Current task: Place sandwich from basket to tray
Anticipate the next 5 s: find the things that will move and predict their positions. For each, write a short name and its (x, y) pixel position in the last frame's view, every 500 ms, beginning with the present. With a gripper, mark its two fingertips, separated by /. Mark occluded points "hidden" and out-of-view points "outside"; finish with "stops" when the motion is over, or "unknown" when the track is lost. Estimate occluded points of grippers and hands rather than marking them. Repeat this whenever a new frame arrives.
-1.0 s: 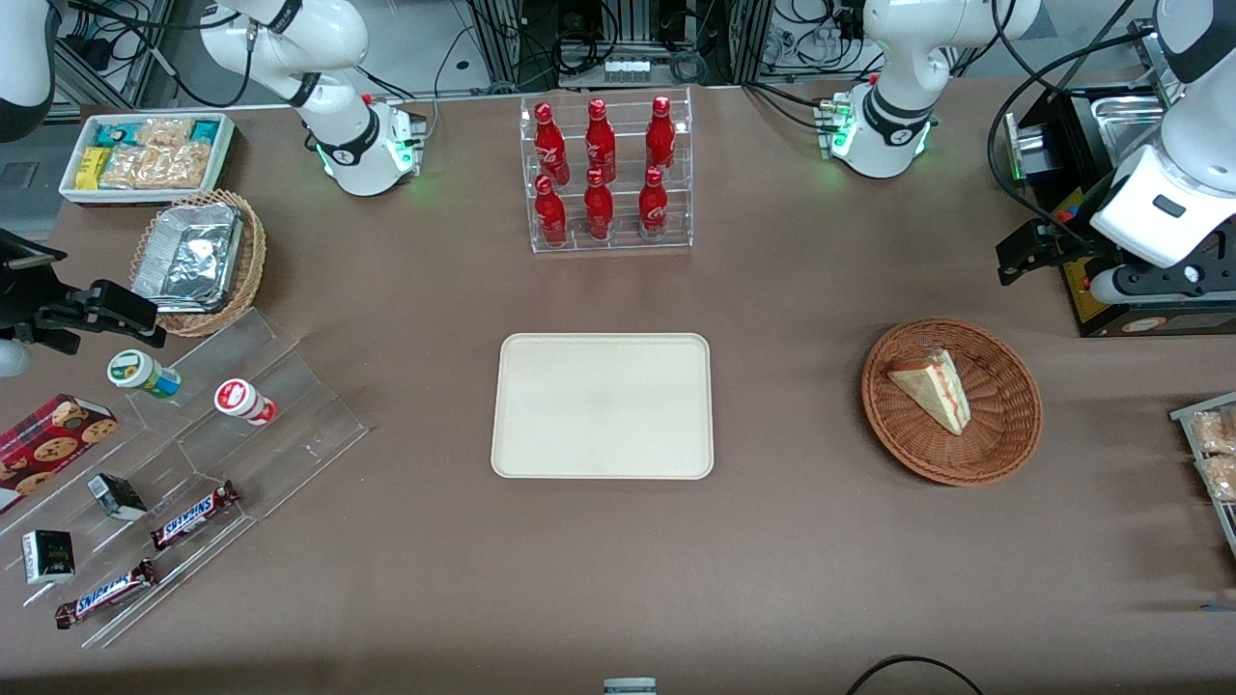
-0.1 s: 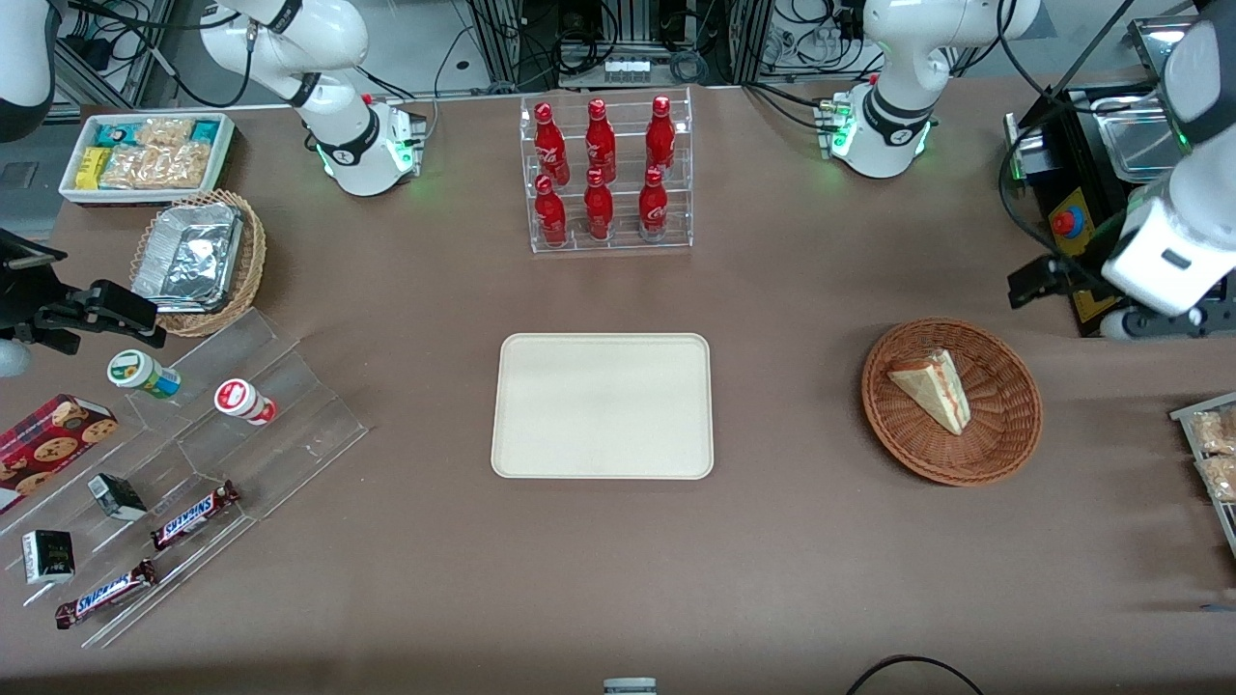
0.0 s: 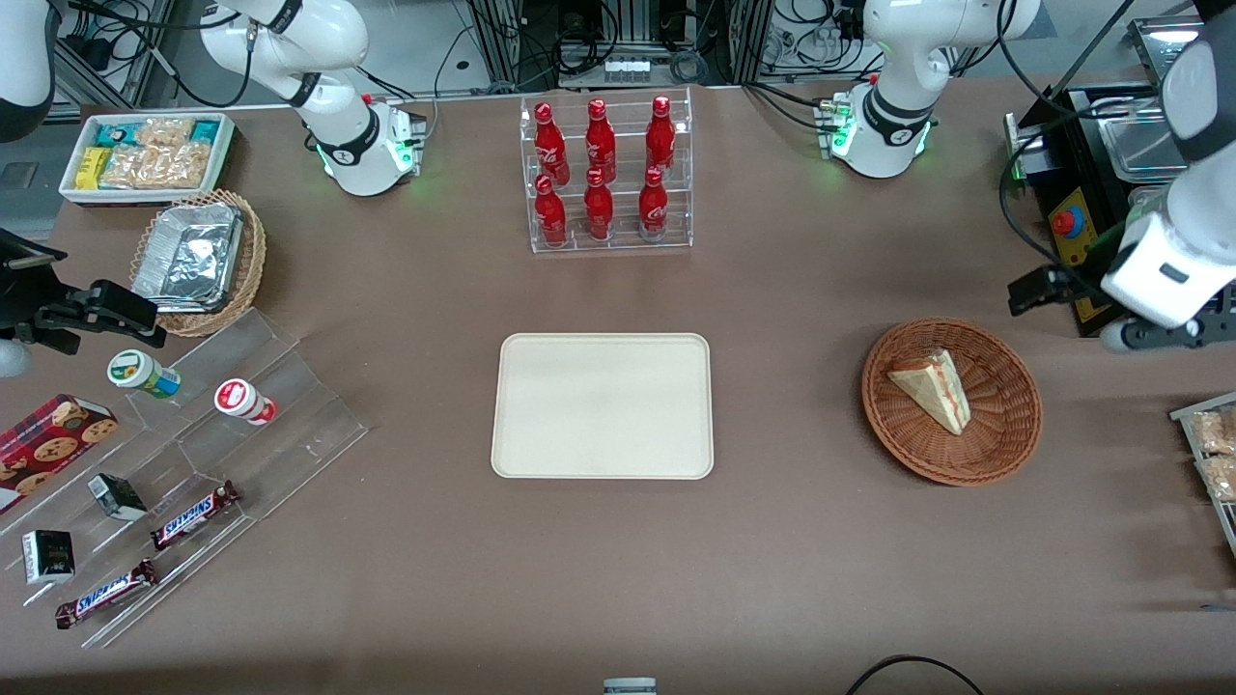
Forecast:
triangular sandwich: (933, 390) (933, 390) (933, 390) (933, 390) (933, 390) (943, 390) (904, 394) (788, 402) (695, 409) (664, 412) (659, 413)
gripper: (1017, 310)/(1090, 301) (1009, 357)/(1072, 344) (991, 382)/(1041, 360) (952, 397)/(985, 365) (910, 399)/(939, 365) (923, 380)/(938, 367) (918, 382)/(937, 371) (772, 374)/(795, 371) (683, 384)/(705, 385) (663, 390)/(685, 390) (651, 395)/(676, 395)

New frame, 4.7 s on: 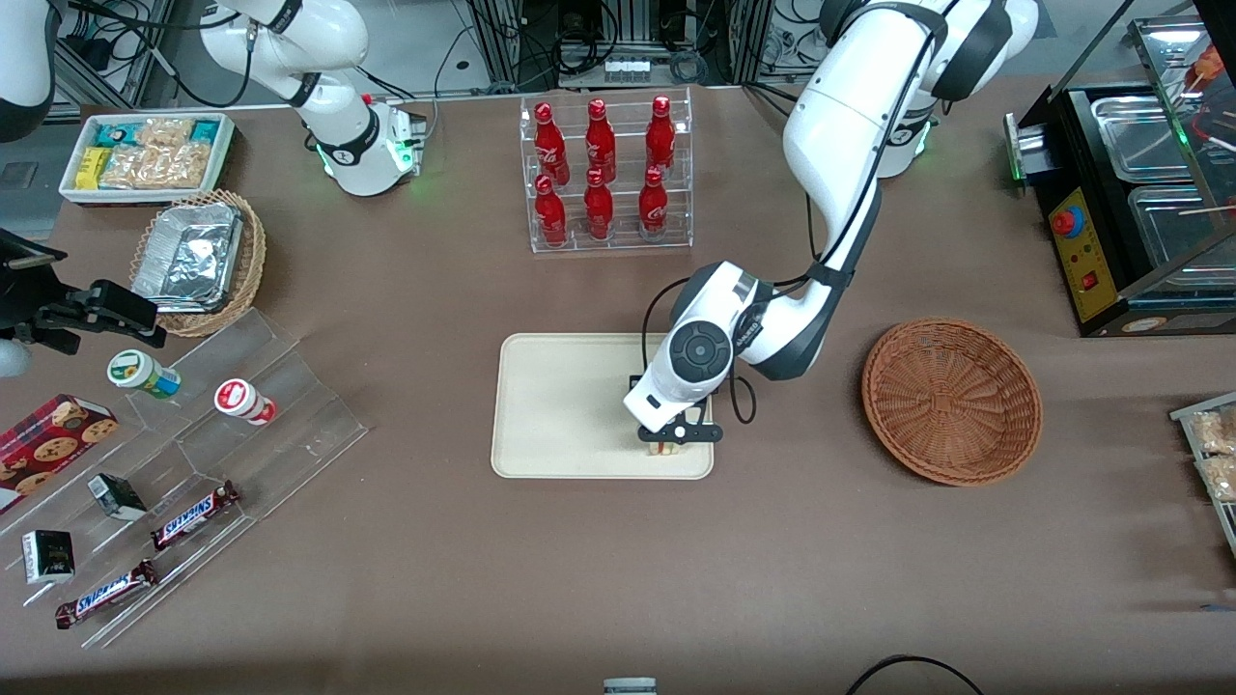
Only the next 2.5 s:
gripper: (656, 394)/(680, 394) (649, 395)/(678, 395) (666, 406)/(722, 402) (811, 396)/(875, 378) (944, 357)/(1008, 337) (987, 313)/(1061, 302)

